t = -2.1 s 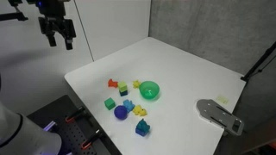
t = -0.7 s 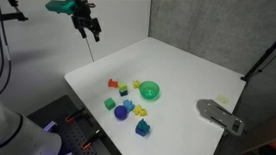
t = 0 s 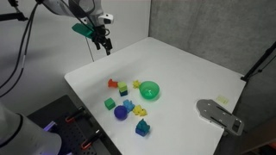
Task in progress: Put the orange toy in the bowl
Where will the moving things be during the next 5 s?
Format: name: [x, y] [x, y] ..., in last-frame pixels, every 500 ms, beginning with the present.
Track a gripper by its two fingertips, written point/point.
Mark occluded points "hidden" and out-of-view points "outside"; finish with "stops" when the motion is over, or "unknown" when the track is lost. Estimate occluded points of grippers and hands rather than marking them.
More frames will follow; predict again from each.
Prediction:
orange toy: [113, 84] [113, 84] [113, 84] [113, 84] [113, 84] [113, 83] [113, 83] [113, 83] [112, 82] [111, 76] [115, 69]
gripper: [108, 55]/[99, 50] [109, 57]/[100, 52] [110, 67]/[103, 60] [111, 75]/[107, 67] [113, 81]/[109, 74] [114, 84]/[111, 77] [115, 86]/[113, 79] [116, 87]/[115, 80] [116, 86]/[115, 82] [115, 79]/[114, 76] [118, 71]/[117, 68]

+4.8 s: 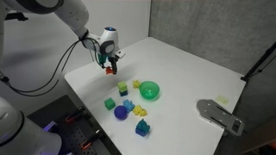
orange toy: [111, 71] [122, 67] [136, 69] [147, 75] [151, 85] [147, 91] [151, 91] stops
gripper: [115, 74]/[114, 71] [126, 69]/[125, 66] [142, 71]/[140, 68] [153, 79]/[152, 75] [156, 87]/[155, 83] [155, 82]/[153, 76] [148, 74]/[144, 67] [134, 76]/[128, 69] [115, 75]/[109, 67] [99, 58]/[93, 50] [99, 52]/[88, 44]

